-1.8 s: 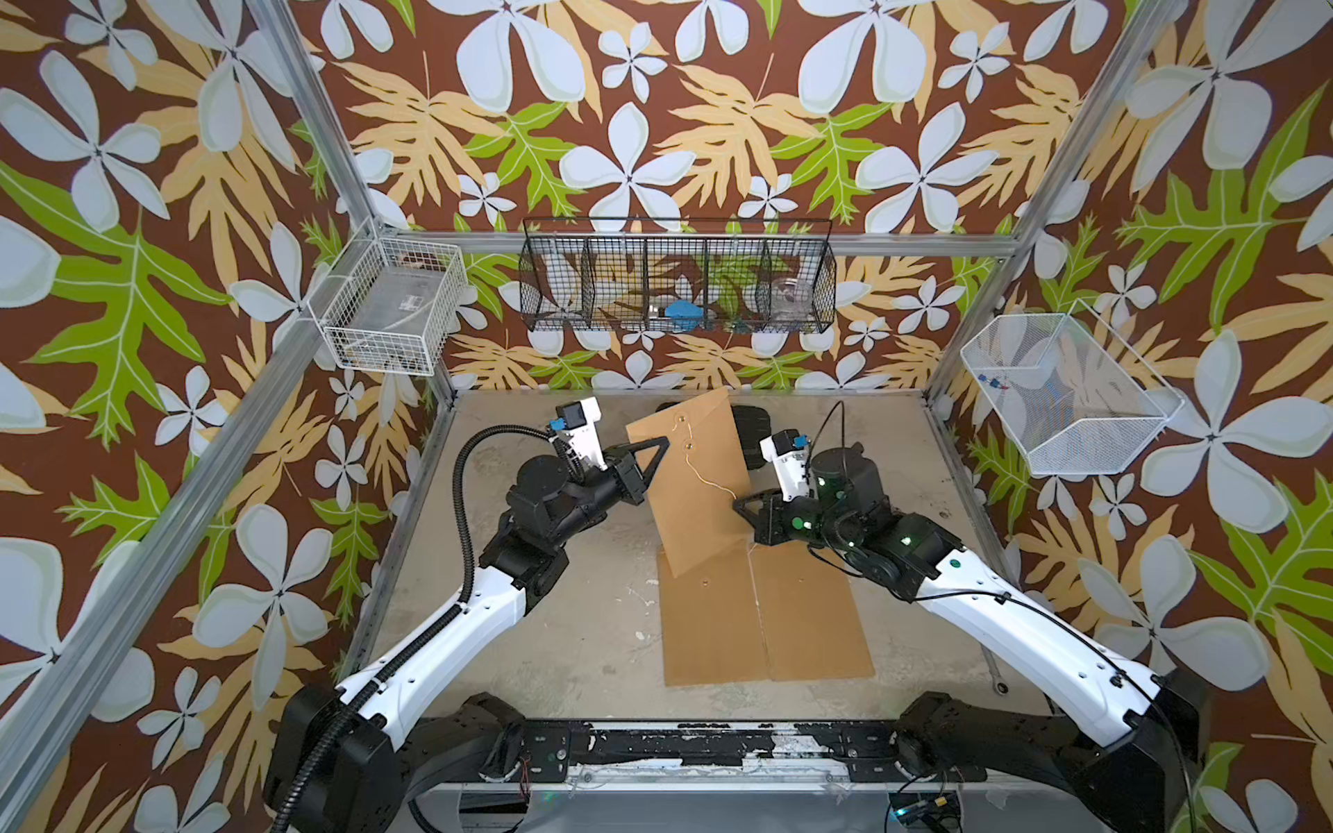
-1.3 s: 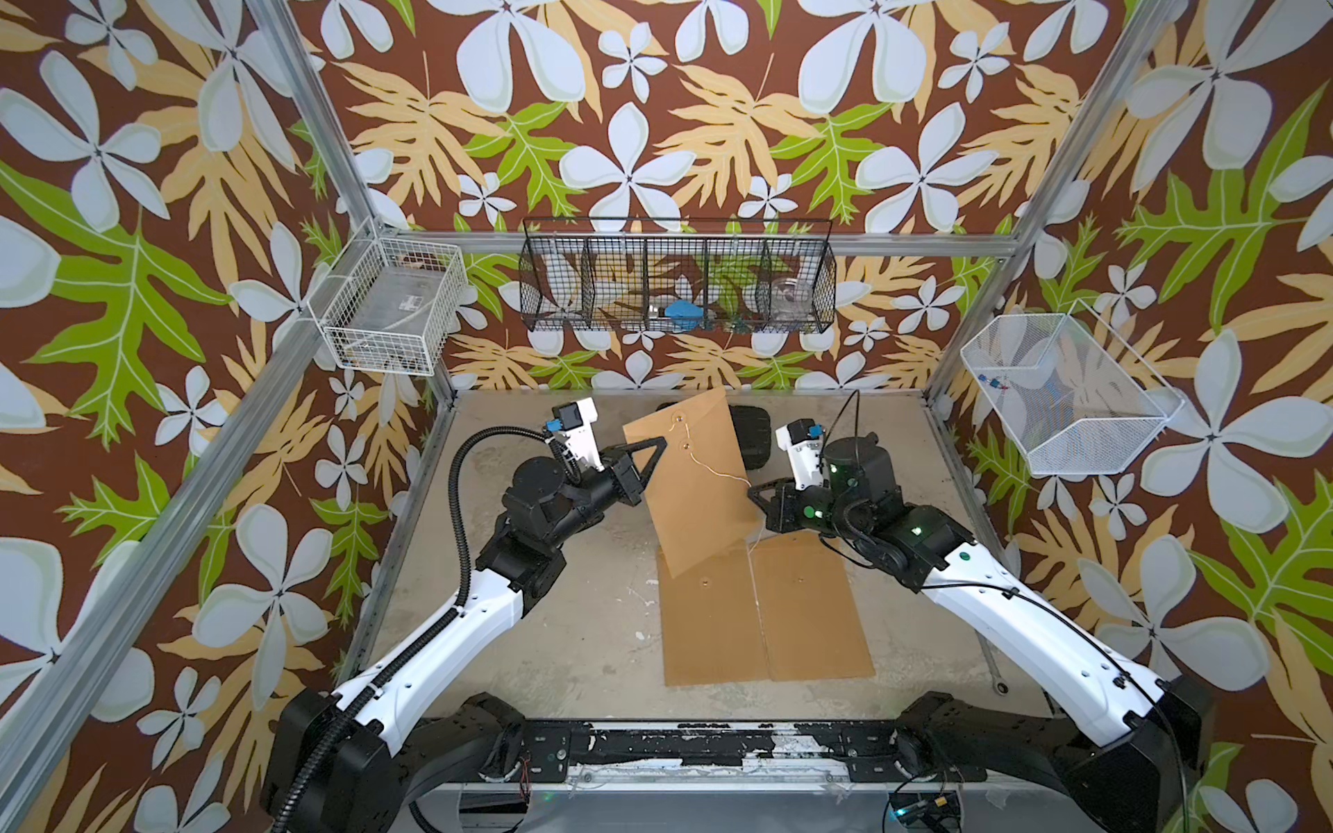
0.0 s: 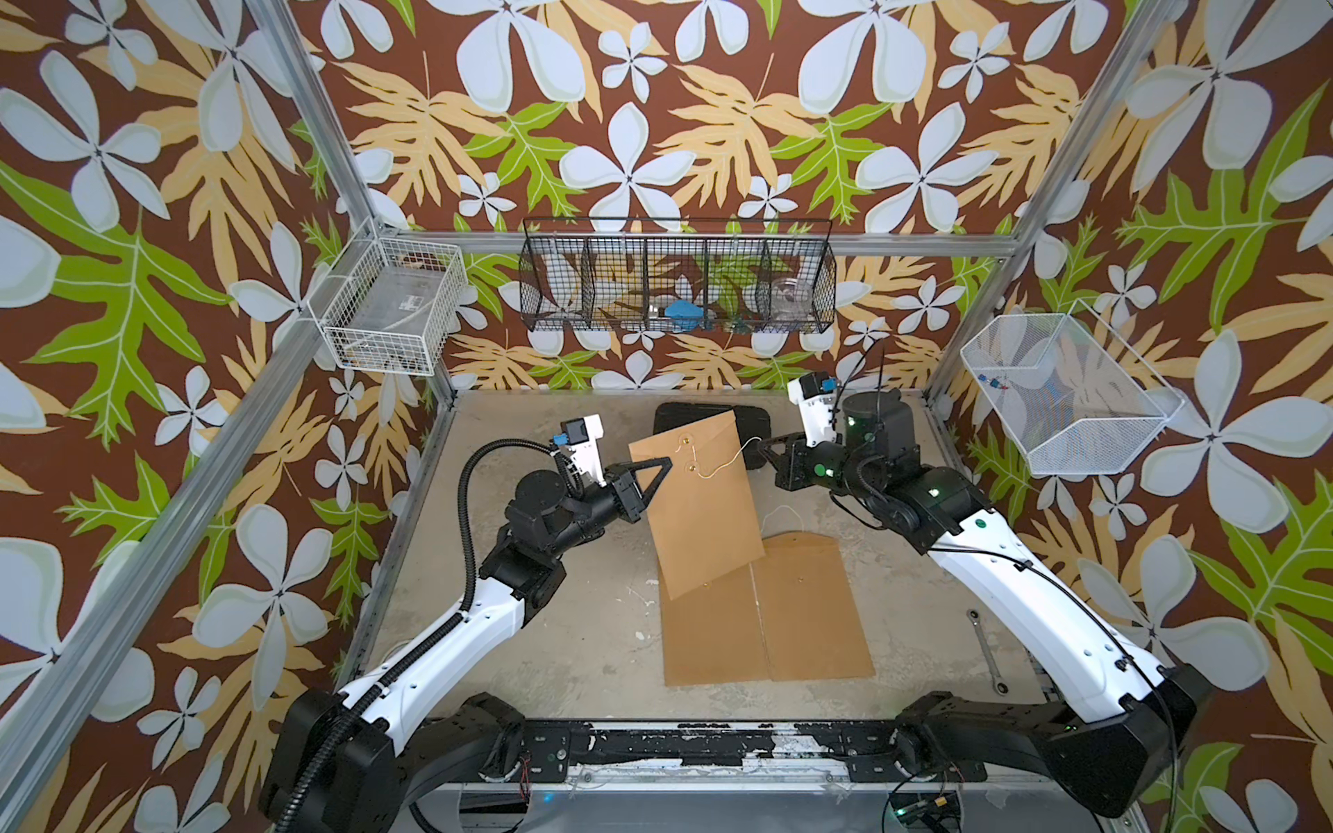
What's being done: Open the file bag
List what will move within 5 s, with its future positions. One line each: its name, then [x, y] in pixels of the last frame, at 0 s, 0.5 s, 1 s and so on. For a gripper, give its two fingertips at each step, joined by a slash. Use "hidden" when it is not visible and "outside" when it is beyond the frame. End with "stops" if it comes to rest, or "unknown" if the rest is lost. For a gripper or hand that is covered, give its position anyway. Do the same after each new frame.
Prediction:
brown paper file bag: [700, 500] [702, 512] [705, 516] [709, 518] [710, 519] [710, 514] [702, 494] [690, 474] [682, 463] [676, 456] [672, 454]
robot's left gripper: [668, 461]/[669, 462] [670, 470]/[671, 470] [672, 473]/[673, 473] [680, 474]/[681, 474] [683, 475]/[684, 475] [681, 469]/[682, 470] [675, 451]/[676, 451] [655, 433]/[656, 433] [648, 426]/[649, 426] [642, 421]/[643, 421] [635, 418]/[636, 418]
robot's right gripper: [759, 446]/[760, 446] [761, 419]/[762, 418] [745, 409]/[745, 409] [698, 408]/[699, 407] [656, 411]/[657, 411] [650, 421]/[651, 420] [687, 458]/[688, 458] [719, 495]/[720, 494] [729, 509]/[730, 509] [739, 512]/[740, 512] [748, 509]/[749, 509]

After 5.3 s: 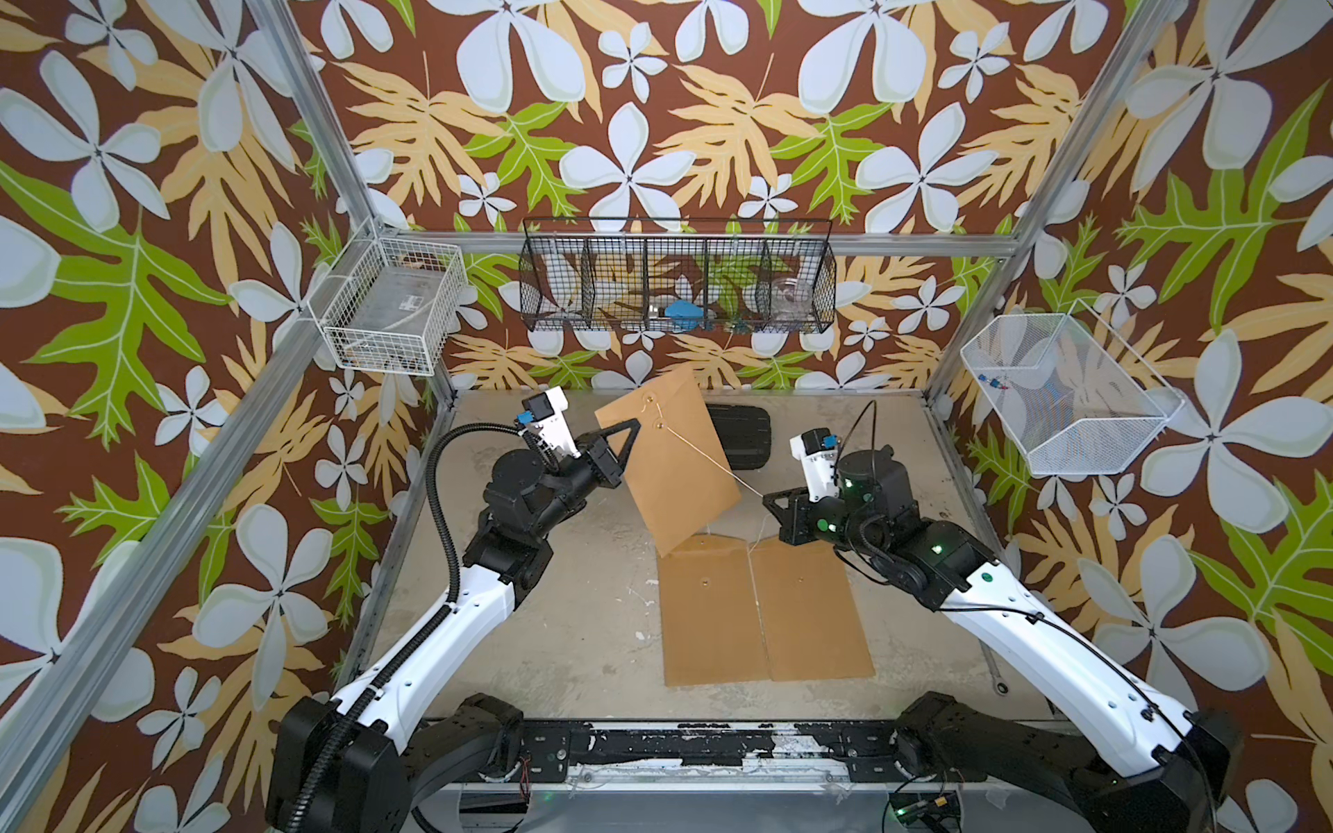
brown paper file bag: [671, 456] [677, 477] [681, 500] [684, 498] [686, 497] [687, 497] [685, 502] stops
robot's left gripper: [635, 423]/[637, 423] [648, 441]/[649, 441] [656, 460]/[657, 460] [658, 458]/[660, 459] [659, 455]/[660, 455] [657, 455]/[658, 455] [656, 457]/[657, 458] [656, 459]/[657, 459] stops
robot's right gripper: [764, 500]/[765, 500] [796, 472]/[797, 472] [811, 447]/[812, 447] [778, 458]/[783, 456] [721, 491]/[734, 480] [701, 488]/[716, 475] [693, 488]/[707, 475] [693, 480]/[696, 477] [700, 466]/[701, 465] [691, 456]/[692, 455] [670, 466]/[671, 465]

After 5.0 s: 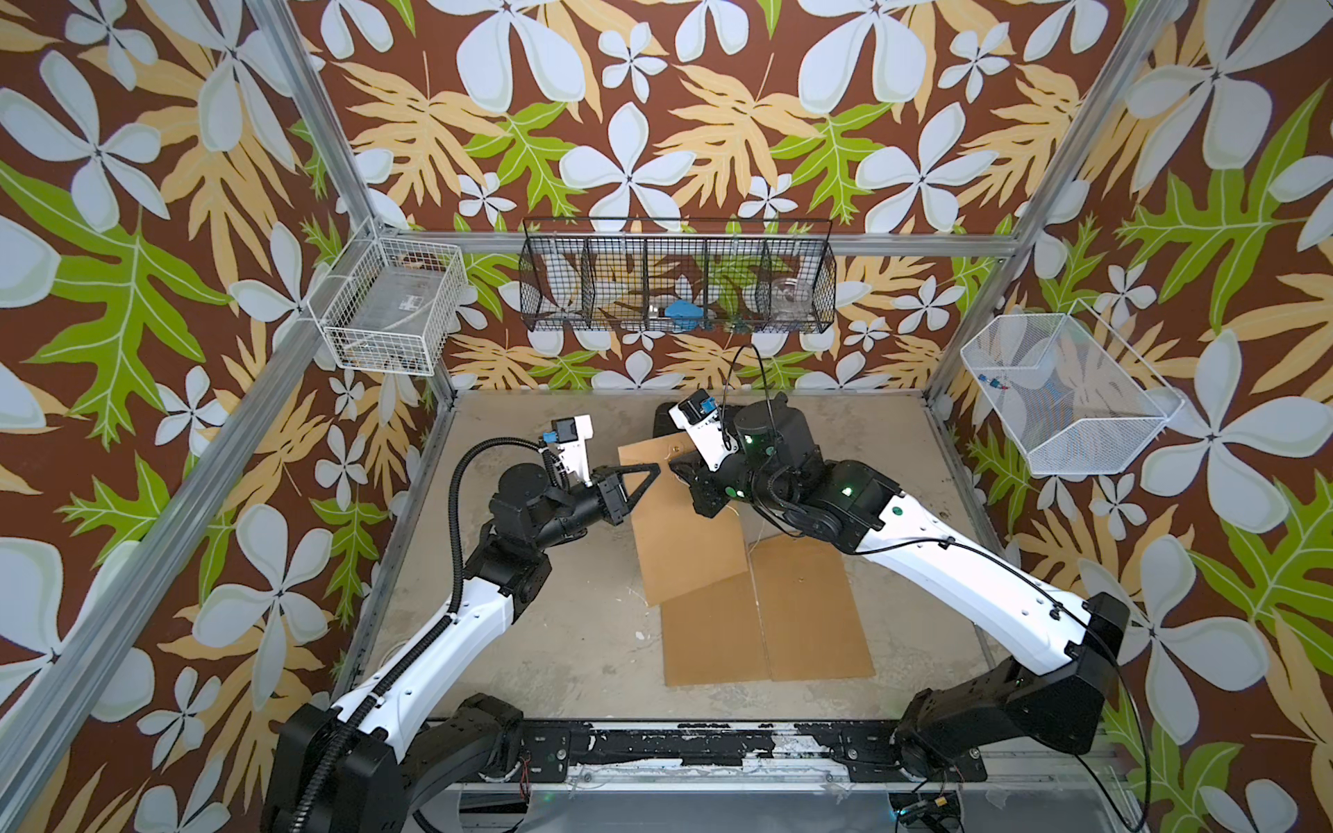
brown paper file bag: [685, 512] [686, 505] [687, 489] [685, 481] [684, 483] [685, 497] [684, 508] [687, 509] [693, 510] [697, 519] [700, 527]
robot's left gripper: [657, 468]/[658, 468] [655, 460]/[656, 460] [655, 448]/[656, 448] [654, 441]/[655, 441] [654, 442]/[655, 442] [657, 453]/[658, 453] [659, 467]/[660, 467] [661, 461]/[662, 461] [669, 469]/[670, 470] [670, 477]/[670, 478] [671, 482]/[672, 483]
robot's right gripper: [670, 466]/[671, 465] [666, 477]/[666, 476] [675, 486]/[676, 485] [691, 488]/[692, 488] [715, 480]/[716, 479] [731, 471]/[732, 470] [735, 459]/[736, 458] [770, 461]/[783, 454] [750, 480]/[770, 467] [743, 480]/[759, 468] [737, 464]/[749, 453]

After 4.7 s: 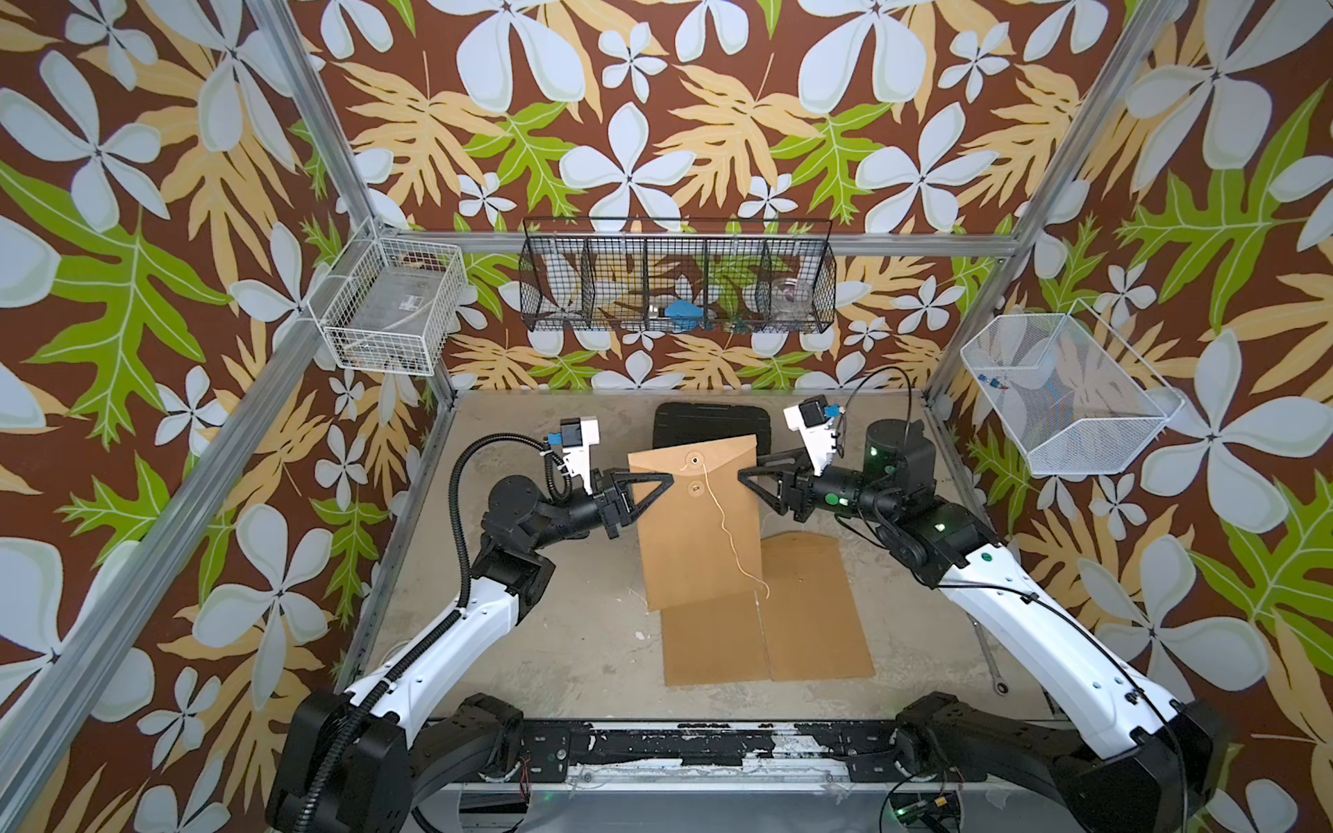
robot's left gripper: [670, 477]/[670, 478] [675, 486]/[676, 487] [679, 490]/[680, 491] [678, 489]/[679, 491] [678, 467]/[680, 471] [680, 466]/[681, 466] [680, 457]/[681, 458] [679, 443]/[680, 443] [680, 436]/[681, 437] [681, 437]/[681, 437] [671, 432]/[678, 437]
robot's right gripper: [740, 474]/[753, 463] [737, 458]/[748, 447] [740, 453]/[744, 448] [740, 451]/[741, 451] [740, 459]/[741, 458] [740, 461]/[741, 460] [740, 468]/[746, 460] [746, 483]/[754, 472] [751, 497]/[758, 488] [755, 507]/[756, 506] [756, 507]/[756, 506]

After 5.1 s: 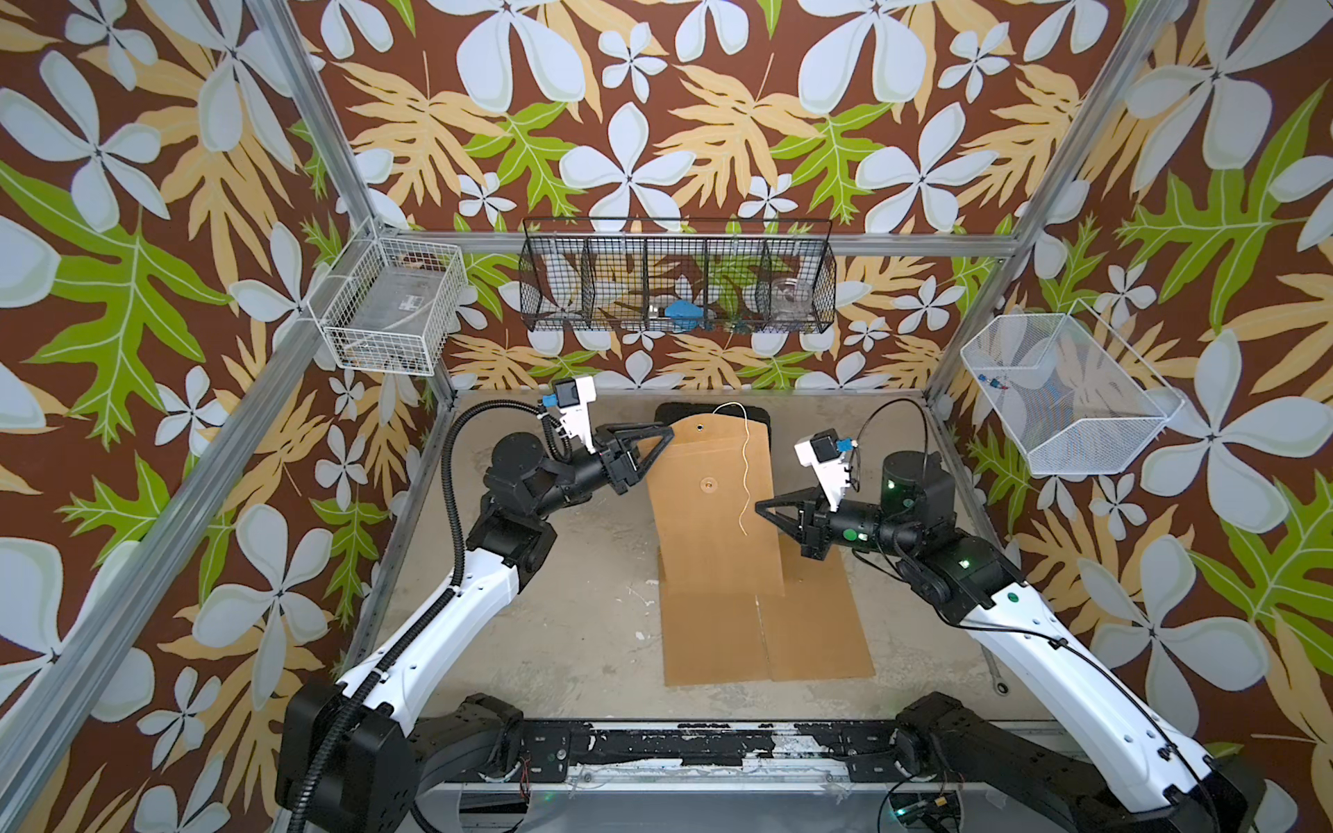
brown paper file bag: [714, 506] [723, 513] [714, 544] [694, 589] [663, 599] [633, 608] [610, 617] stops
robot's left gripper: [662, 426]/[671, 431] [610, 425]/[629, 431] [587, 462]/[612, 470] [583, 484]/[608, 491] stops
robot's right gripper: [757, 506]/[758, 505] [761, 511]/[762, 510] [745, 533]/[746, 533] [723, 575]/[724, 575] [698, 584]/[699, 584] [657, 596]/[658, 596] [638, 603]/[639, 603] [634, 603]/[641, 603] [639, 604]/[649, 604] stops

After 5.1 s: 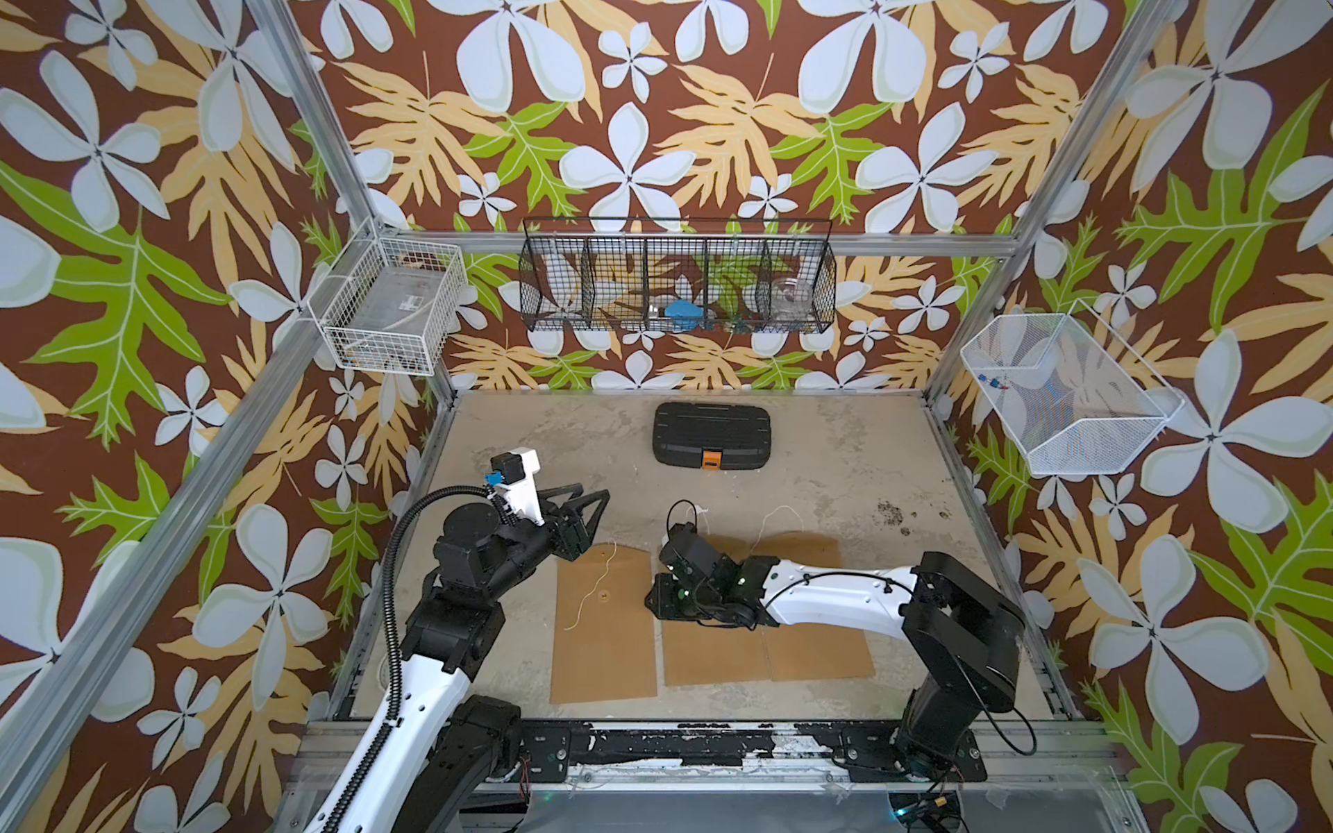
robot's left gripper: [583, 488]/[608, 494] [578, 496]/[602, 498] [600, 550]/[617, 546] [592, 606]/[599, 604] [588, 622]/[596, 620] [595, 610]/[602, 608] [591, 614]/[598, 611] [586, 615]/[598, 610] [592, 587]/[607, 583] [555, 588]/[569, 581] [545, 591]/[561, 583]
robot's right gripper: [647, 602]/[658, 602] [657, 596]/[664, 596] [735, 542]/[744, 543] [788, 527]/[798, 529] [791, 527]/[801, 528] [797, 523]/[807, 525] [795, 518]/[805, 520] stops

